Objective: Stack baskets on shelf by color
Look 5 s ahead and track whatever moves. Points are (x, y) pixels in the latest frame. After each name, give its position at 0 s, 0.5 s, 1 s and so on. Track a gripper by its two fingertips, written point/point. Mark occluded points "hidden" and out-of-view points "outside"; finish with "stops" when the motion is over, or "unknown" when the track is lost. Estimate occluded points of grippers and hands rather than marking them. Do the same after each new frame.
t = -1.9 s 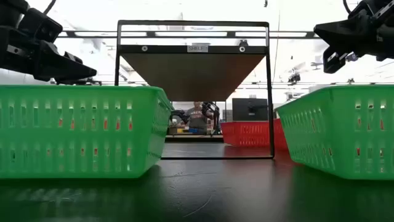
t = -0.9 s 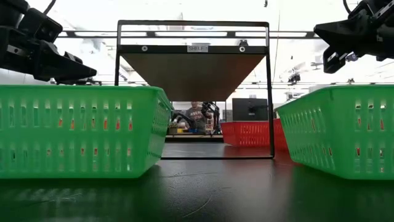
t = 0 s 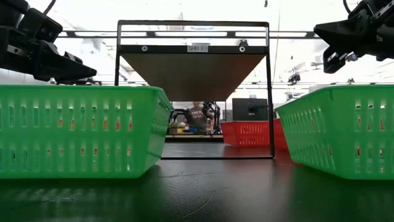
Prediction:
left gripper: (97, 73)/(95, 71) (97, 73)/(95, 71) (97, 72)/(95, 70) (98, 25)/(91, 17) (96, 13)/(88, 6) (105, 7)/(99, 1) (130, 12)/(131, 3) (123, 44)/(126, 39) (117, 88)/(119, 83) (115, 99)/(119, 96) (113, 111)/(118, 109)
right gripper: (314, 30)/(316, 27) (314, 30)/(316, 27) (314, 30)/(315, 27) (311, 22)/(314, 18) (310, 8)/(313, 7) (308, 0)/(311, 0) stops

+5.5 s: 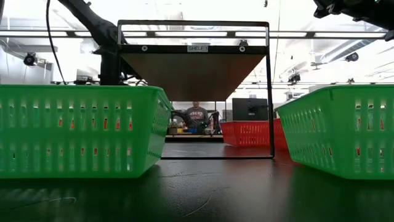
red plastic basket: (125, 133) (125, 132) (123, 105) (143, 63) hidden hidden hidden hidden hidden hidden hidden
left gripper: (111, 123)/(117, 122) (111, 123)/(115, 123) (114, 95)/(116, 95) (134, 55)/(136, 54) (157, 45)/(159, 43) (175, 53)/(178, 52) (189, 43)/(192, 41) (199, 20)/(203, 18) (194, 51)/(198, 49) (196, 65)/(200, 63) (206, 56)/(210, 54)

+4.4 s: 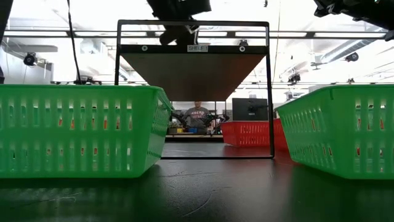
left gripper: (194, 65)/(198, 64) (203, 63)/(207, 60) (215, 31)/(218, 28) (212, 46)/(215, 43) (209, 60)/(212, 58) (192, 68)/(195, 65) (152, 64)/(155, 60) (112, 60)/(114, 56) (80, 92)/(91, 89) (54, 118)/(72, 115) (54, 122)/(76, 119)

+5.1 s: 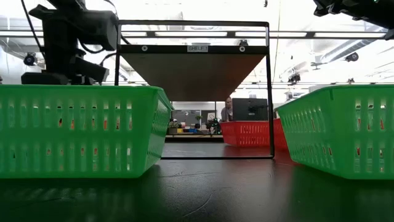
orange plastic basket: (88, 136) (88, 136) (88, 129) (93, 91) (117, 64) (151, 57) (179, 51) hidden hidden hidden hidden
left gripper: (57, 125)/(78, 121) (64, 128)/(73, 126) (68, 122)/(71, 121) (80, 84)/(82, 83) (106, 60)/(109, 59) (137, 56)/(140, 55) (163, 54)/(166, 53) (164, 54)/(168, 53) (147, 40)/(150, 37) (129, 56)/(135, 54) (133, 60)/(139, 58)
right gripper: (305, 0)/(308, 0) (305, 0)/(308, 0) (305, 0)/(308, 0) (305, 0)/(308, 0) (305, 0)/(308, 0) (305, 0)/(308, 0) (305, 0)/(308, 0) (305, 0)/(308, 0) (305, 0)/(308, 0) (301, 4)/(304, 3) (282, 21)/(284, 20)

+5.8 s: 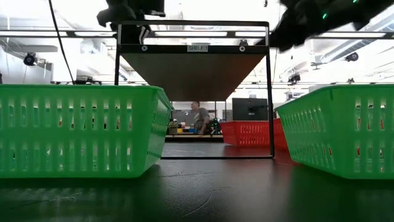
left gripper: (139, 67)/(147, 65) (146, 67)/(153, 65) (152, 67)/(159, 65) (156, 66)/(162, 65) (155, 66)/(162, 65) (154, 65)/(160, 64) (150, 65)/(156, 64) (146, 65)/(152, 64) (121, 49)/(126, 45) (44, 57)/(49, 49) (0, 88)/(12, 78)
right gripper: (251, 49)/(252, 46) (242, 56)/(244, 53) (233, 63)/(235, 60) (228, 67)/(229, 64) (227, 67)/(229, 64) (228, 67)/(230, 64) (231, 67)/(233, 64) (235, 67)/(237, 64) (241, 61)/(242, 59) (244, 60)/(246, 57) (247, 62)/(248, 59)

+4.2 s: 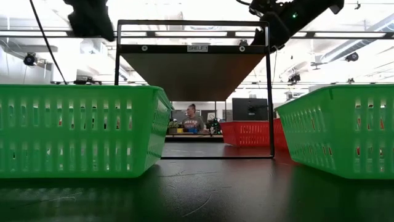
green plastic basket: (62, 134) (62, 134) (62, 134) (62, 134) (62, 134) (62, 120) (62, 86) (62, 51) (101, 30) (140, 10) (156, 24)
left gripper: (111, 41)/(114, 37) (0, 68)/(6, 57) (0, 102)/(15, 93) (8, 118)/(27, 111) (17, 128)/(31, 123) (28, 112)/(32, 110) (42, 73)/(45, 71) (55, 34)/(58, 32) outside outside (145, 7)/(148, 6)
right gripper: (243, 59)/(244, 57) (246, 60)/(247, 58) (247, 62)/(249, 60) (248, 63)/(249, 60) (249, 63)/(250, 61) (250, 64)/(251, 61) stops

